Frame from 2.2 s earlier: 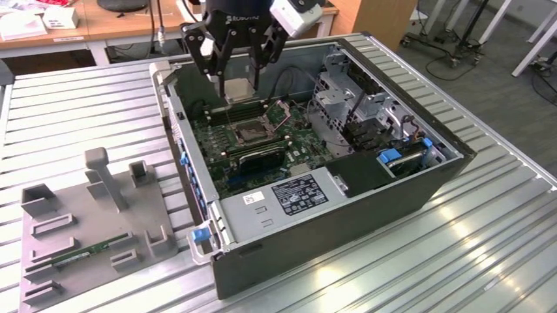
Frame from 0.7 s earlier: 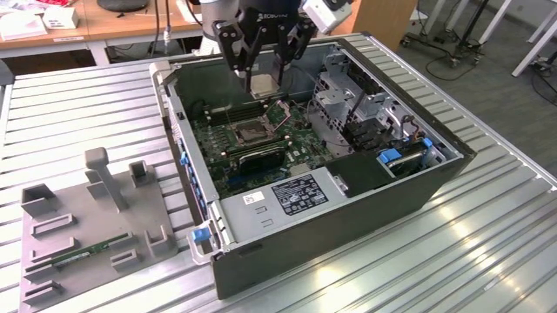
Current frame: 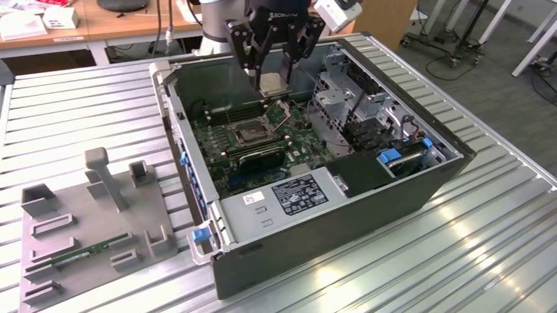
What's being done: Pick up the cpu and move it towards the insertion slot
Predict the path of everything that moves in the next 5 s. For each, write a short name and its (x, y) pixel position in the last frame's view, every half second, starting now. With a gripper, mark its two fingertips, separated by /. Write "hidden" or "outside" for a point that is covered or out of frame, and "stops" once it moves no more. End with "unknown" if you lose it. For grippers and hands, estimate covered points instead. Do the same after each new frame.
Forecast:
gripper: (312, 124)/(289, 130) (314, 123)/(291, 130) (314, 123)/(291, 130) (313, 122)/(290, 129) (311, 120)/(288, 126) (308, 117)/(286, 123) (306, 114)/(283, 120) (304, 112)/(282, 118) (304, 112)/(281, 118) (303, 113)/(281, 119) (302, 119)/(281, 124)

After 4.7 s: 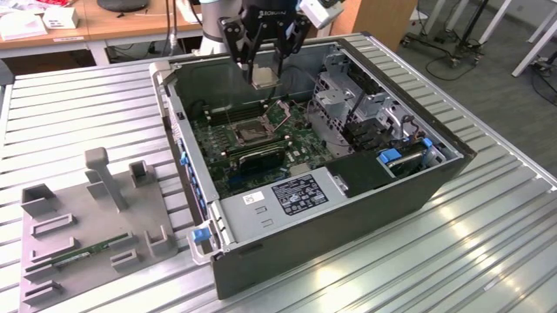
gripper: (303, 116)/(281, 122) (302, 120)/(280, 126) (301, 123)/(280, 129) (299, 122)/(278, 127) (297, 120)/(276, 126) (296, 118)/(276, 124) (295, 116)/(275, 122) (293, 115)/(274, 120) (291, 113)/(271, 118) stops

